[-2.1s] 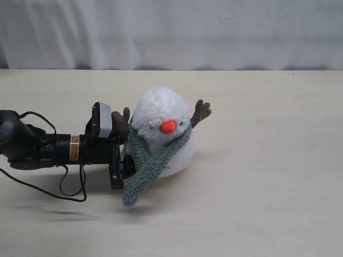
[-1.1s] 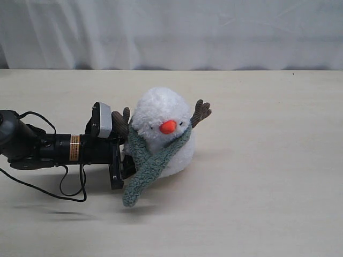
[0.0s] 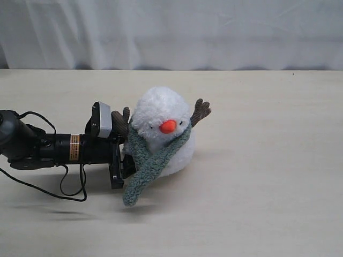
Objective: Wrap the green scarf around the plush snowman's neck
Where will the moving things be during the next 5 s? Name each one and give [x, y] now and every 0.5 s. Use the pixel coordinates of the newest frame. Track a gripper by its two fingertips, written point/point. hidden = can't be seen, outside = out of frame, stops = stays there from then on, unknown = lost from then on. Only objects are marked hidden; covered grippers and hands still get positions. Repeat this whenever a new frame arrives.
white plush snowman: [162, 132] [162, 132] [162, 132] [162, 132] [162, 132] [163, 131] [163, 130] [165, 132] [168, 137] [187, 155] [206, 173]
green fleece scarf: [153, 161] [153, 161] [153, 161] [153, 161] [153, 160] [155, 158] [156, 157] [161, 158] [173, 163] [187, 180] [202, 197]
robot's left gripper: [154, 137]/[159, 162] [154, 137]/[159, 162] [154, 137]/[159, 162] [154, 136]/[159, 161] [154, 136]/[159, 161] [154, 136]/[159, 161] [153, 133]/[159, 159] [149, 126]/[158, 163] [127, 138]/[127, 179] [98, 111]/[107, 137] [96, 111]/[104, 137]

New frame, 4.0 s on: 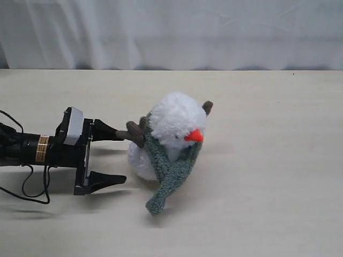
white plush snowman: [168, 137] [187, 155] [206, 173] [222, 188] stops
green fleece scarf: [173, 163] [187, 180] [202, 197] [213, 210] stops
robot's left gripper: [127, 138]/[127, 179] [98, 111]/[107, 137] [96, 111]/[104, 137] [86, 100]/[93, 127] [48, 71]/[61, 112] [44, 64]/[58, 110] [44, 61]/[59, 105] [13, 11]/[43, 47] outside outside outside

